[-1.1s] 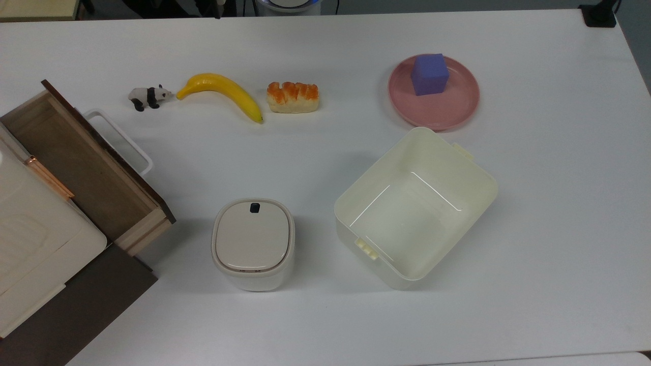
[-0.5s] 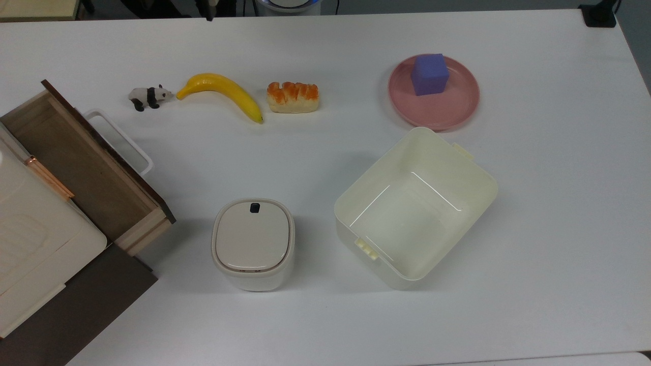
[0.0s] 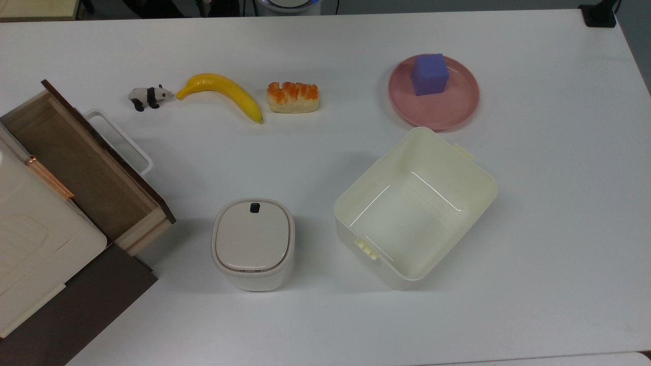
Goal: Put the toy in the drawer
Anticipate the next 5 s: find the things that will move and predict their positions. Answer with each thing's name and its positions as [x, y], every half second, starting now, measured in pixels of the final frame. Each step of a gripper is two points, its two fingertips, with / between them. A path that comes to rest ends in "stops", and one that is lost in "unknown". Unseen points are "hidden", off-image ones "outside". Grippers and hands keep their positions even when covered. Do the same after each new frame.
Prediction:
black robot gripper: [141, 2]/[203, 16] [138, 1]/[201, 14] outside outside outside [100, 77]/[150, 65] [119, 92]/[166, 80] [131, 101]/[175, 91] [137, 102]/[169, 94] [141, 101]/[160, 94] [138, 96]/[158, 87]

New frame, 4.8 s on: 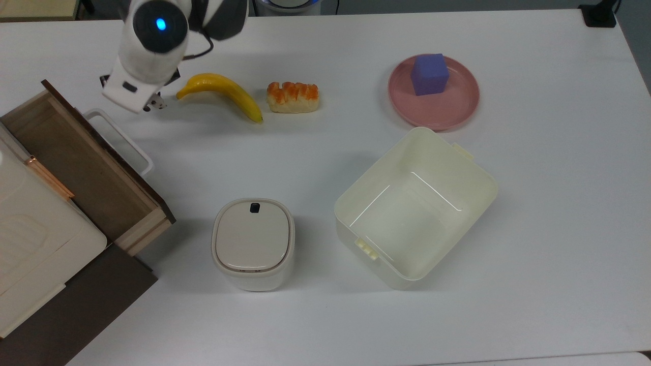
panda toy: [150, 97] [147, 82] [98, 83] [51, 100] [38, 126] [35, 132] stops
black robot gripper: [139, 100]/[159, 91] [134, 90]/[156, 80] [86, 91]/[107, 90] [39, 106]/[62, 110] [27, 128]/[51, 135] [13, 125]/[60, 150] [1, 90]/[52, 111] [82, 24]/[142, 43] [162, 15]/[222, 30] [183, 8]/[245, 22] [167, 6]/[228, 20]

